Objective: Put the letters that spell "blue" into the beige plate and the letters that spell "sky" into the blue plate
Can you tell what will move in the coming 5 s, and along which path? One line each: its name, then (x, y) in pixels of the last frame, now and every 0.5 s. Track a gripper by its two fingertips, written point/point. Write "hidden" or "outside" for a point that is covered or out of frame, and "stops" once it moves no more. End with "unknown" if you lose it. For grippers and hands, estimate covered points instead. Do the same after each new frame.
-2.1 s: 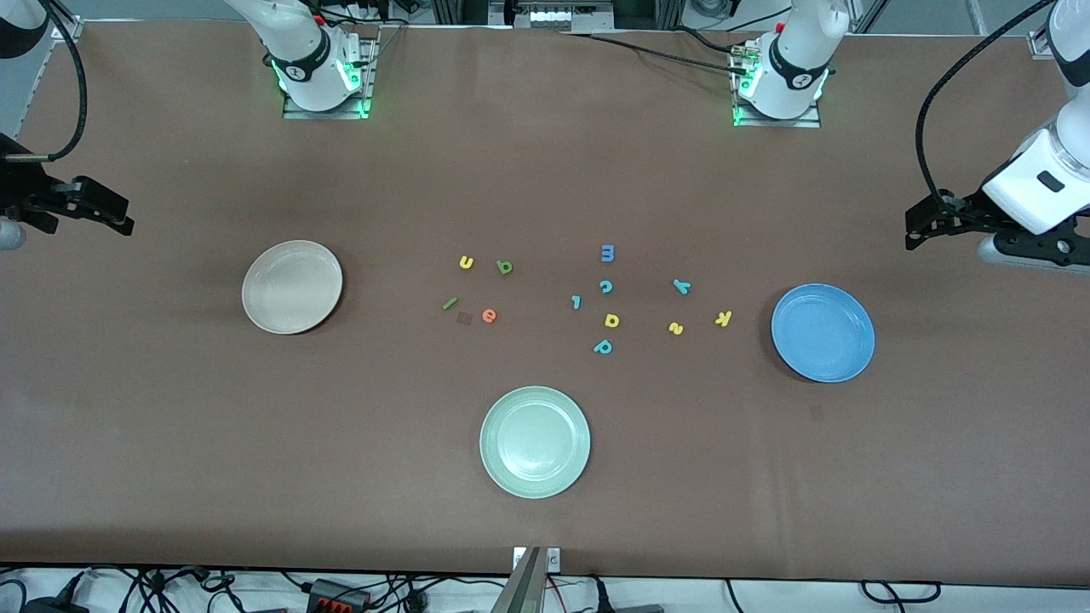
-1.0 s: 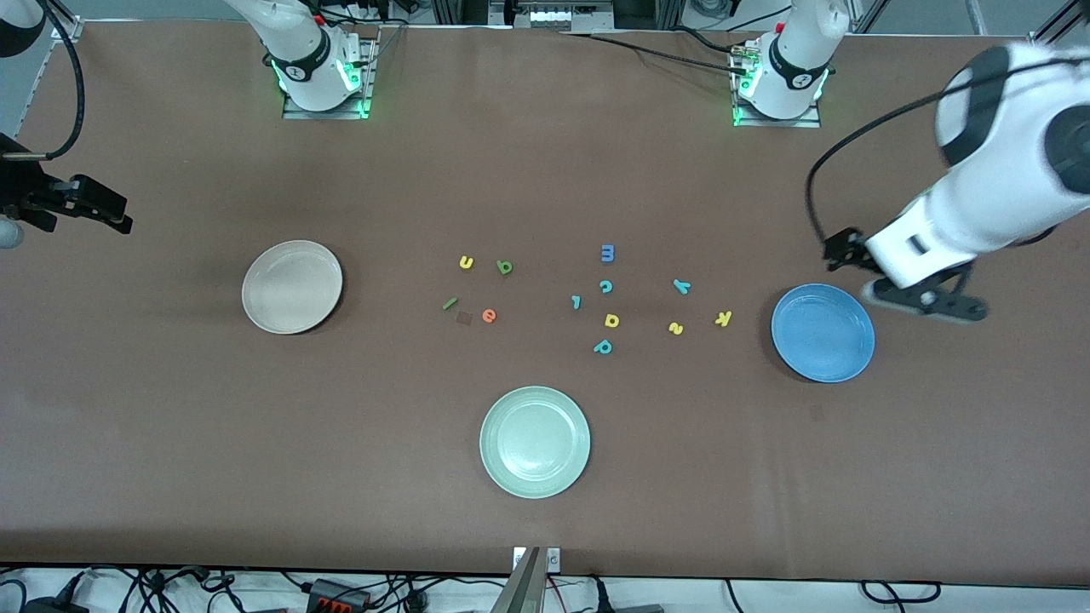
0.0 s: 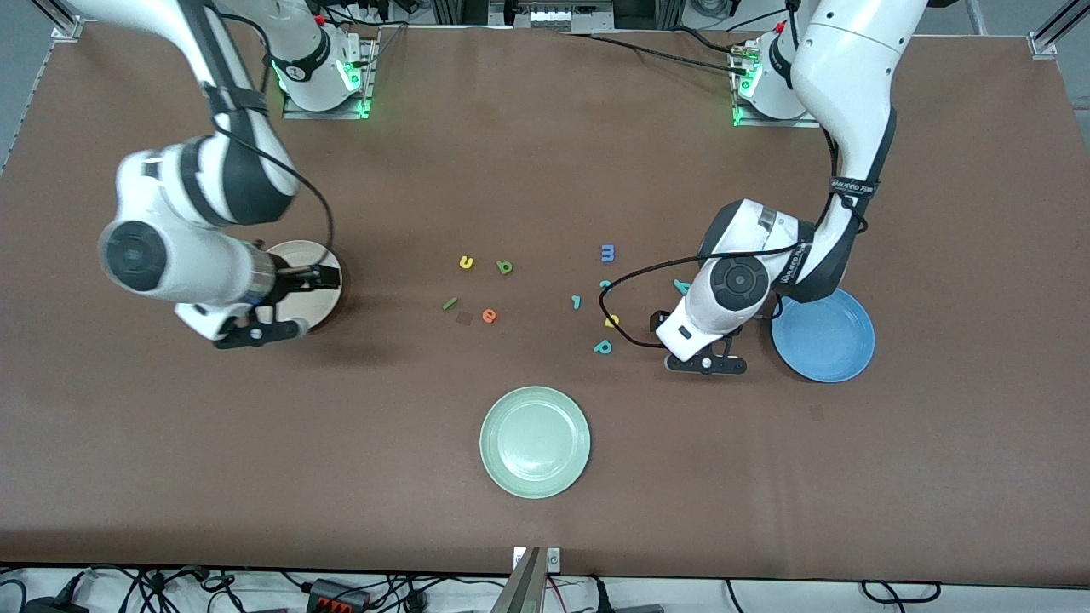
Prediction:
robot's left gripper: (664, 329)/(711, 332) (661, 327)/(705, 329) (662, 325)/(691, 328) (666, 328)/(680, 330) (692, 324)/(705, 326) (795, 327)/(810, 330) (796, 325)/(816, 331) (752, 315)/(798, 326) (705, 310)/(747, 323) (705, 317)/(732, 326) (716, 319)/(727, 323)
robot's right gripper: (284, 292)/(334, 284) (399, 271)/(444, 273) (444, 270)/(477, 277) (452, 267)/(478, 274) (449, 261)/(474, 269) (451, 262)/(476, 270) (456, 262)/(475, 268) (462, 265)/(473, 269) (413, 293)/(425, 296) (292, 297)/(303, 299) (280, 289)/(301, 292)

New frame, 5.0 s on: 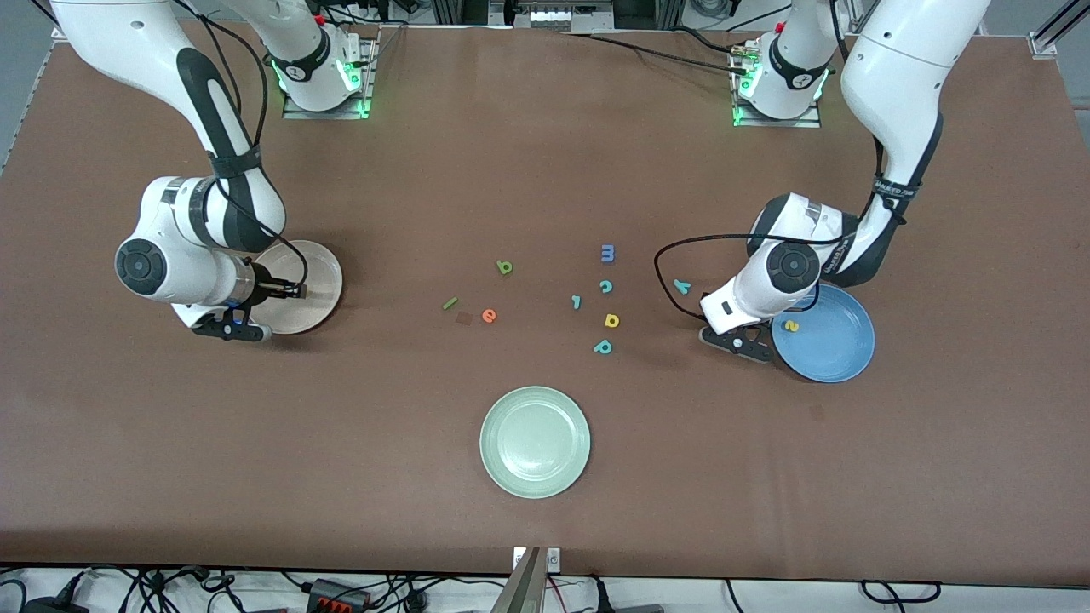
green letter l: (450, 303) (450, 303) (450, 303) (450, 303) (450, 303) (409, 299) (346, 291) (297, 282) (322, 279) stops
robot's left gripper: (716, 319)/(728, 323) (765, 316)/(778, 320) (821, 324)/(833, 327) (809, 318)/(832, 325) (754, 299)/(800, 310) (671, 290)/(715, 284) (667, 279)/(710, 288) (657, 270)/(690, 284) (667, 276)/(690, 288) (680, 283)/(694, 290) (765, 311)/(783, 317)
robot's right gripper: (279, 290)/(301, 293) (331, 303)/(373, 319) (417, 299)/(447, 327) (439, 303)/(456, 321) (446, 310)/(449, 312) (411, 303)/(415, 305) (327, 299)/(331, 300) (290, 283)/(294, 284) (301, 283)/(312, 285) (302, 300)/(345, 305) (403, 308)/(450, 308)

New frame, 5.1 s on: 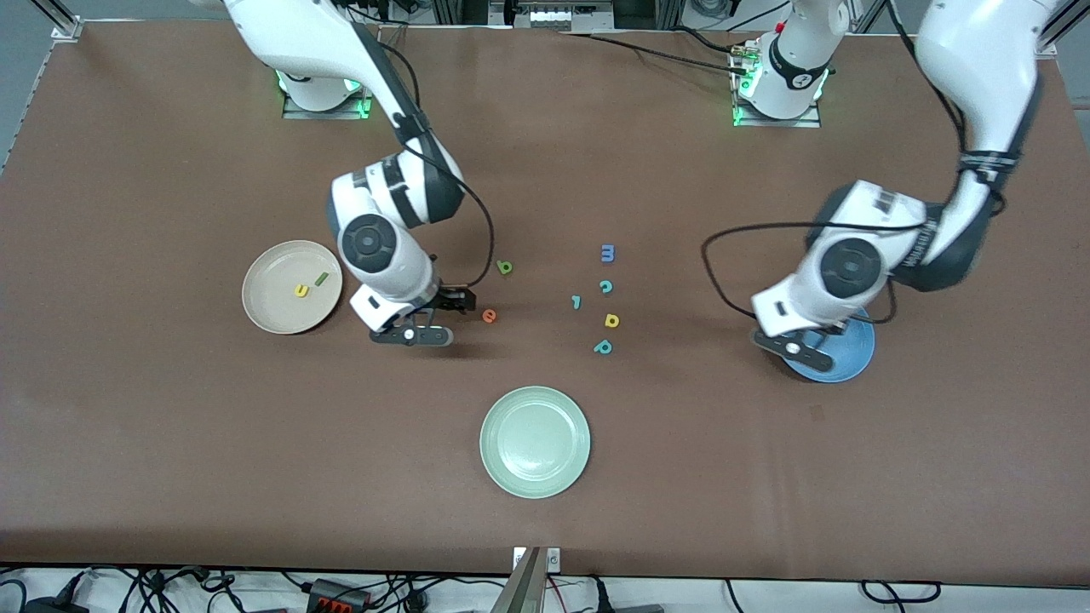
orange letter e: (489, 315) (489, 315) (489, 315) (489, 315) hidden hidden hidden (271, 293) stops
robot's left gripper: (785, 317)/(803, 325) (810, 341)/(827, 349) (821, 338)/(868, 358) (866, 310)/(926, 328) (885, 278)/(949, 285) (900, 254)/(966, 255) (888, 248)/(954, 249) (881, 242)/(947, 244) (890, 233)/(959, 236) stops
robot's right gripper: (417, 309)/(463, 311) (464, 306)/(505, 316) (477, 310)/(500, 316) (482, 313)/(495, 316) (445, 315)/(457, 319) (321, 294)/(335, 297) (261, 283)/(274, 284) (255, 287)/(289, 288) (365, 287)/(409, 283) (445, 280)/(487, 264) (479, 282)/(515, 266)

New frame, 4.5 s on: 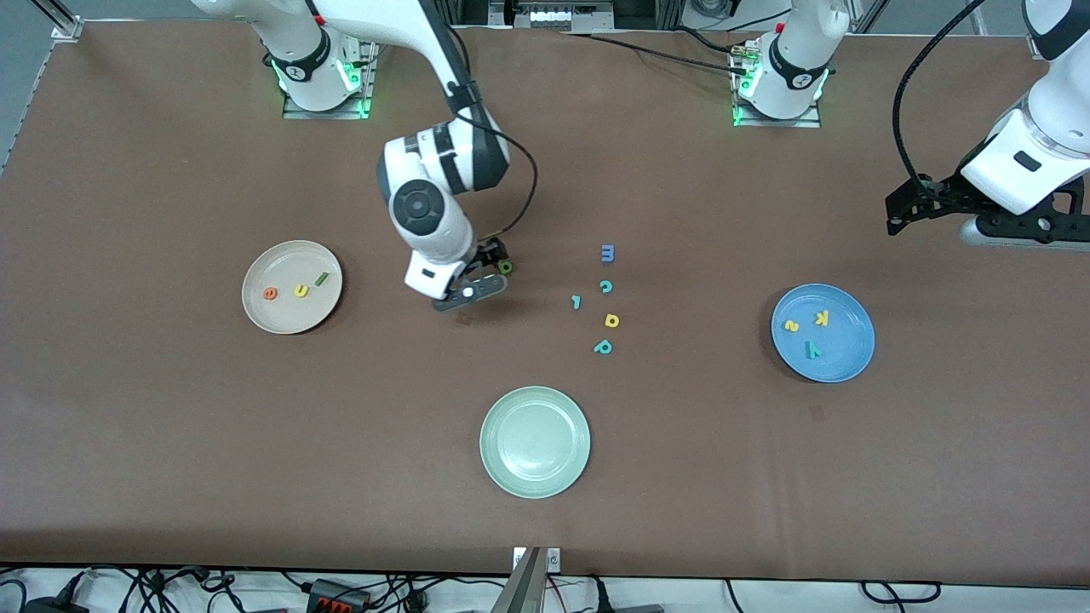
robot's right gripper: (448, 280)/(491, 264) (480, 281)/(514, 266) (491, 276)/(516, 264) (491, 276)/(515, 264) (498, 271)/(517, 261) (502, 269)/(513, 264) (439, 293)/(452, 289) (335, 295)/(348, 290) (303, 276)/(315, 273) (277, 275)/(309, 266) (253, 298)/(299, 287)

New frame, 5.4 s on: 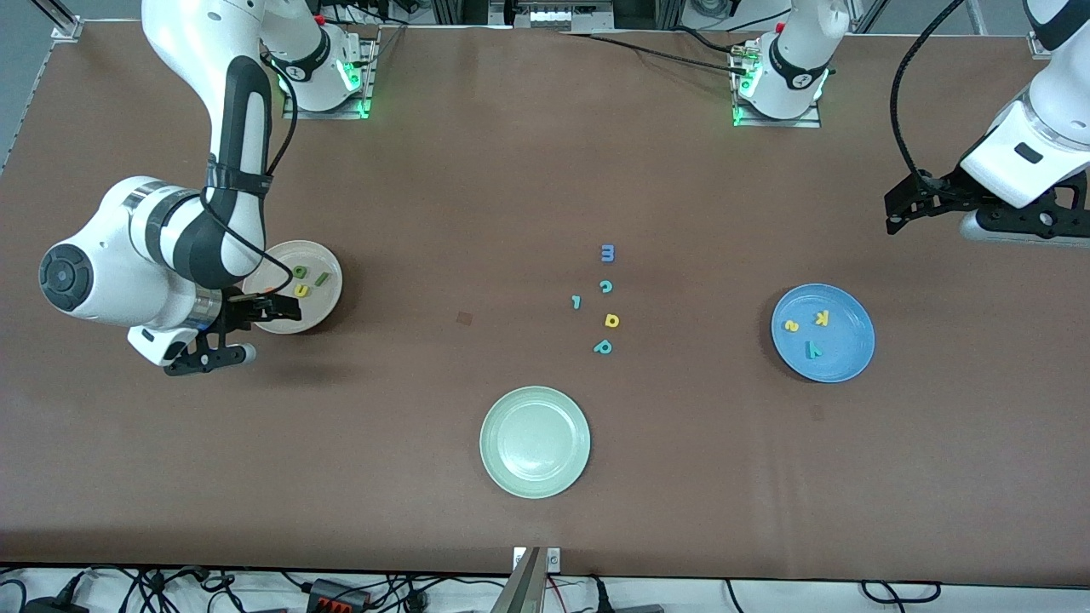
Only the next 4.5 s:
robot's right gripper: (252, 324)/(298, 315) (238, 323)/(291, 320) (117, 312)/(182, 311) (42, 268)/(111, 273) (52, 248)/(120, 252) (65, 223)/(131, 226) (67, 224)/(133, 226) (66, 225)/(132, 227) (52, 213)/(119, 216) (50, 208)/(117, 211)

